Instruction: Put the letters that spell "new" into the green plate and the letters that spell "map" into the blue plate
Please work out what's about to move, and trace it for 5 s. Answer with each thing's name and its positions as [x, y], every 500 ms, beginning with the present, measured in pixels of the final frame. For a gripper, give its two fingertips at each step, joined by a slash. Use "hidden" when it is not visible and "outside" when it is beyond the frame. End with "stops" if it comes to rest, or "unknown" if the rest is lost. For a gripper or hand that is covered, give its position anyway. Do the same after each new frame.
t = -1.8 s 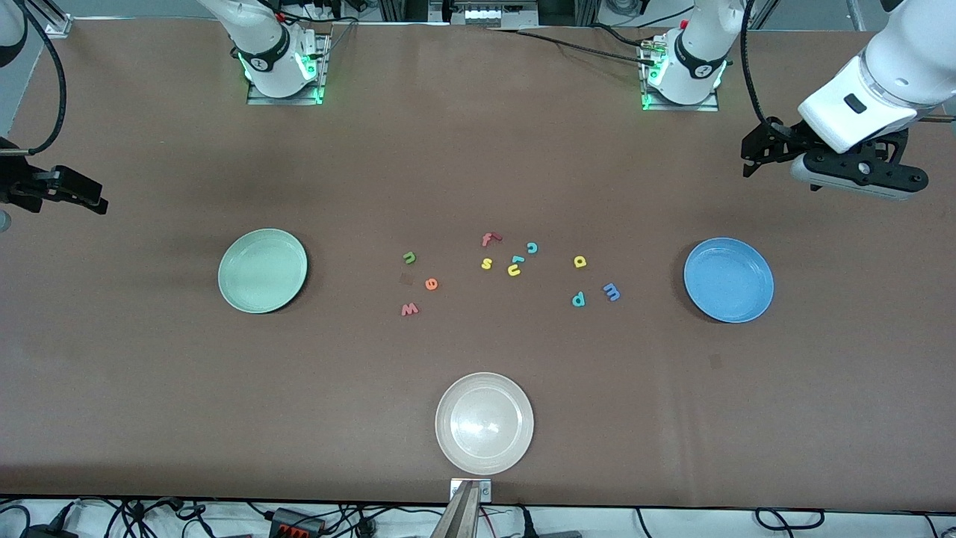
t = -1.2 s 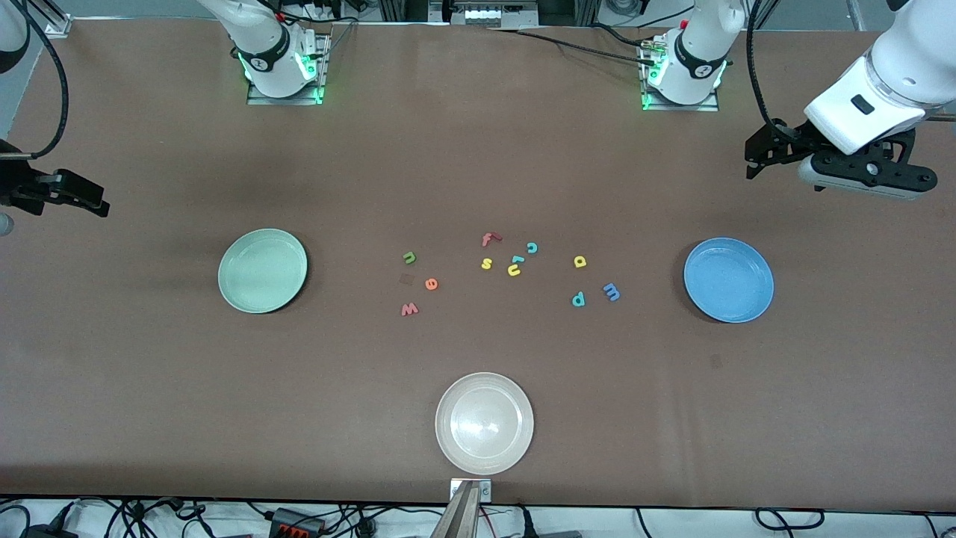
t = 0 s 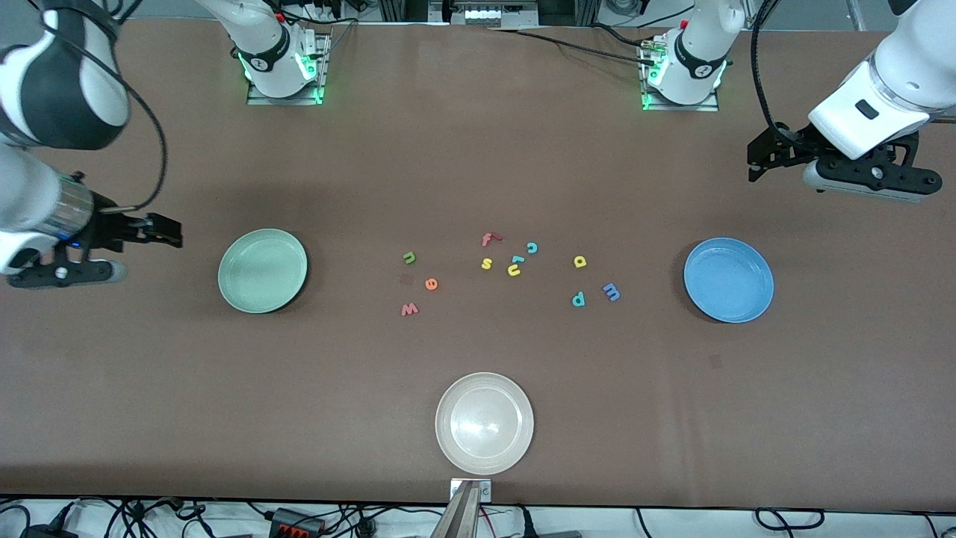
robot's right gripper: [127, 247]/[180, 243] [180, 277]/[230, 269] [248, 294]/[292, 284] [329, 305]/[371, 300] [357, 293]/[398, 292] [379, 260]/[418, 256] [394, 260]/[418, 257] [397, 259]/[418, 255] [398, 259]/[417, 256] stops

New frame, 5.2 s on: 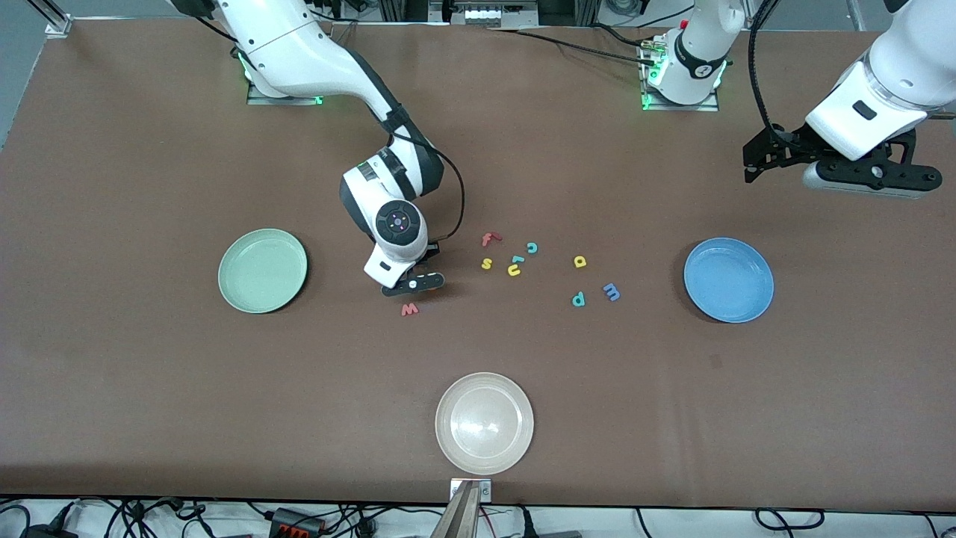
blue letter m: [611, 291] [611, 291] [611, 291] [611, 291] [611, 291] [611, 291] [611, 291] [611, 291] [640, 291] hidden hidden
robot's left gripper: [748, 178]/[810, 185] [744, 181]/[805, 187] [689, 226]/[739, 233] [641, 289]/[683, 285] [623, 301]/[662, 295] [617, 310]/[653, 300] [598, 299]/[626, 287] [609, 295]/[620, 291] [620, 294]/[631, 291] [717, 293]/[729, 293] [713, 283]/[724, 283]
robot's right gripper: [405, 260]/[415, 259] [364, 272]/[376, 271] [293, 284]/[305, 283] [260, 280]/[272, 279] [259, 272]/[270, 271] [242, 276]/[274, 272] [284, 304]/[326, 293] [374, 302]/[413, 293] [415, 287]/[446, 283] [422, 284]/[446, 281] [425, 284]/[443, 281]

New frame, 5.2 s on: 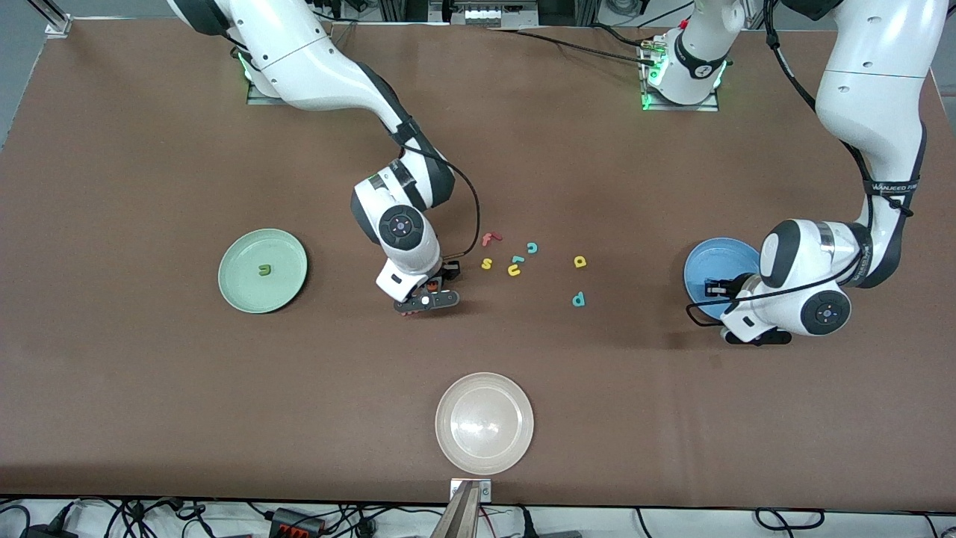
orange letter e: [432, 284] [432, 284] hidden hidden hidden hidden hidden hidden hidden hidden [284, 265]
robot's left gripper: [710, 285]/[729, 284] [705, 293]/[746, 294] [647, 291]/[689, 293] [565, 295]/[605, 300] [564, 301]/[590, 302] [572, 300]/[583, 301] [601, 298]/[613, 299] [662, 292]/[675, 293] [709, 284]/[721, 286] [699, 278]/[732, 282] [619, 263]/[660, 264]
robot's right gripper: [425, 284]/[442, 282] [426, 286]/[438, 284] [367, 293]/[379, 292] [305, 282]/[318, 281] [276, 262]/[288, 261] [277, 256]/[289, 256] [275, 260]/[289, 259] [256, 270]/[295, 269] [286, 282]/[327, 279] [332, 295]/[372, 280] [354, 301]/[382, 270]

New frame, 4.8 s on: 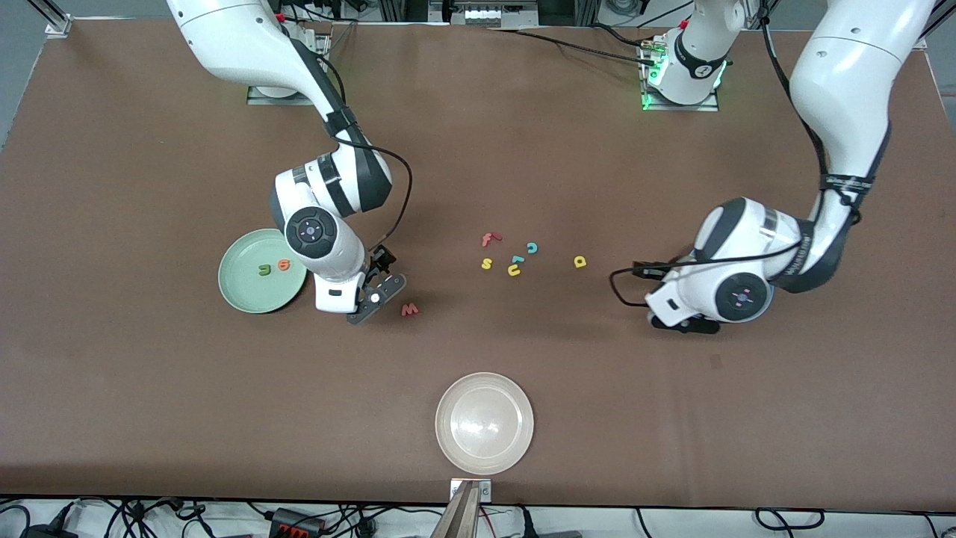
yellow letter a: [580, 262] [580, 262] hidden hidden hidden hidden hidden hidden hidden [713, 271] [713, 271]
robot's left gripper: [645, 267]/[686, 272] [575, 261]/[613, 258] [563, 259]/[589, 257] [574, 264]/[590, 262] [591, 263]/[602, 262] [680, 268]/[692, 267] [727, 270]/[743, 271] [711, 278]/[757, 280] [708, 277]/[760, 280] [731, 271]/[786, 272] [749, 251]/[805, 258]
robot's right gripper: [351, 297]/[383, 272] [363, 304]/[381, 267] [388, 322]/[393, 283] [406, 326]/[407, 288] [406, 325]/[405, 295] [406, 323]/[405, 298] [407, 320]/[407, 300] [408, 316]/[407, 305] [337, 316]/[340, 304] [259, 295]/[265, 284] [240, 282]/[247, 272]

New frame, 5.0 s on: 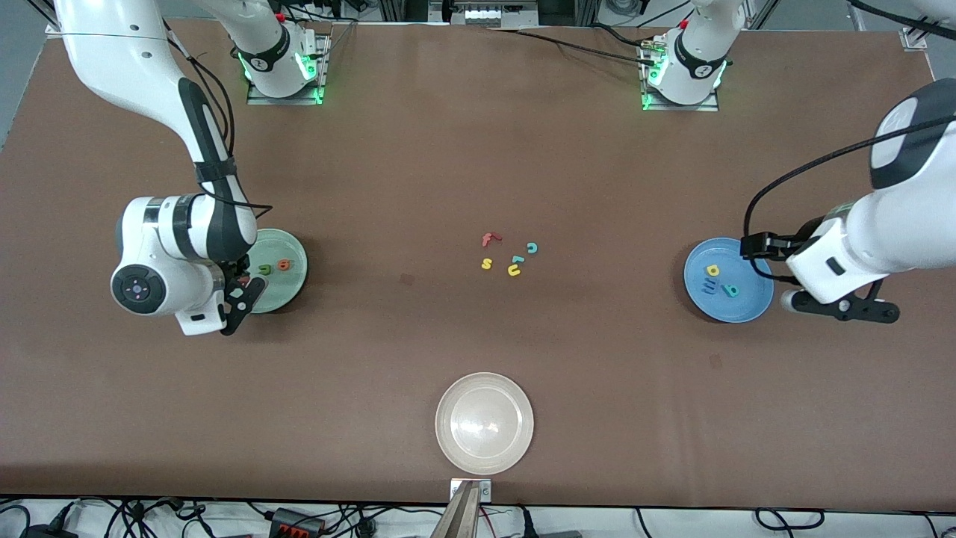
robot's left gripper: [747, 253]/[804, 260] [785, 225]/[844, 233] [790, 201]/[849, 207] [782, 201]/[839, 208] [782, 201]/[839, 208] [780, 201]/[837, 208] [780, 201]/[837, 208] [780, 201]/[837, 208] [774, 200]/[832, 208] stops
robot's right gripper: [239, 282]/[246, 273] [246, 277]/[253, 268] [237, 276]/[246, 269] [235, 274]/[246, 269] [235, 271]/[246, 269] [217, 279]/[250, 273] [167, 275]/[214, 276] [81, 250]/[136, 255] [18, 229]/[77, 237] [29, 223]/[85, 230] [41, 202]/[95, 208]

